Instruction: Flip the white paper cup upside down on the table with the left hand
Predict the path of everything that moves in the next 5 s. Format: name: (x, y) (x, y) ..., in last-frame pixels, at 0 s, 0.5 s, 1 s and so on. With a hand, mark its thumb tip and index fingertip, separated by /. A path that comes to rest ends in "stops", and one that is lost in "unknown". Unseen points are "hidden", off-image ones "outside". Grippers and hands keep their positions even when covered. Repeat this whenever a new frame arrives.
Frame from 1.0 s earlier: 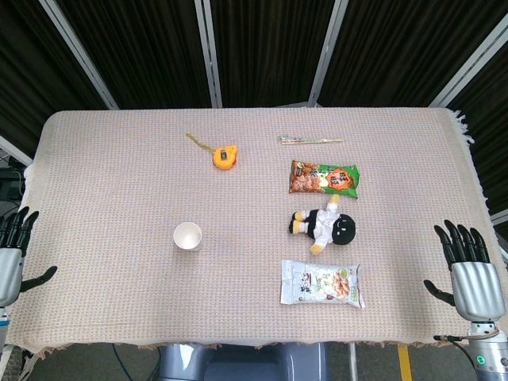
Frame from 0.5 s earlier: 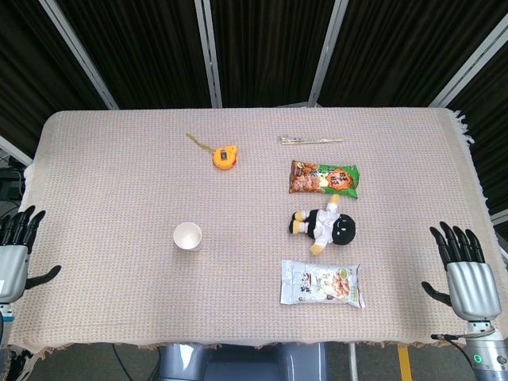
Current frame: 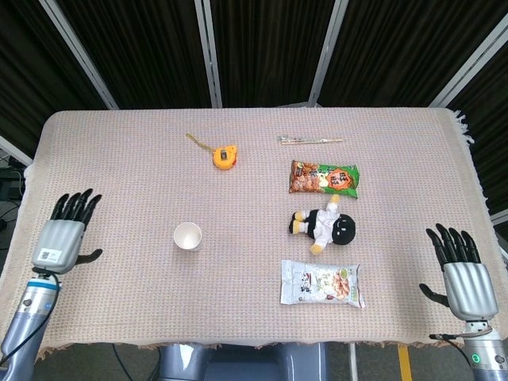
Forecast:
white paper cup: (188, 237) (188, 237) (189, 236) (196, 237) (188, 238) (159, 236) (154, 234) (155, 234) (165, 233) (191, 237) (190, 242)
left robot hand: (101, 251)/(100, 195) (149, 249)/(156, 207) (176, 247)/(185, 213) (190, 246)/(194, 222) (185, 246)/(185, 224) (154, 249)/(157, 220) (155, 252)/(159, 208) (162, 250)/(166, 220) (173, 246)/(175, 222) (199, 248)/(197, 225) (193, 253)/(190, 229)

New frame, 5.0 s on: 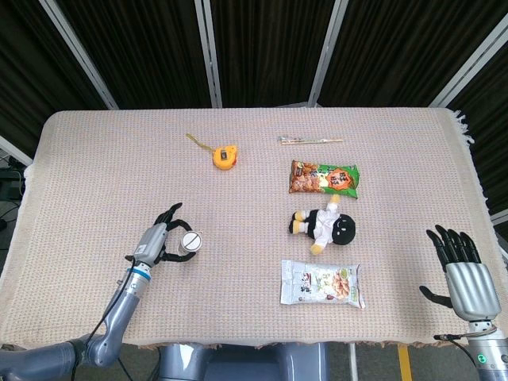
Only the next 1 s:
left robot hand: (194, 253)/(191, 230) (176, 256)/(169, 208) (120, 249)/(109, 200)

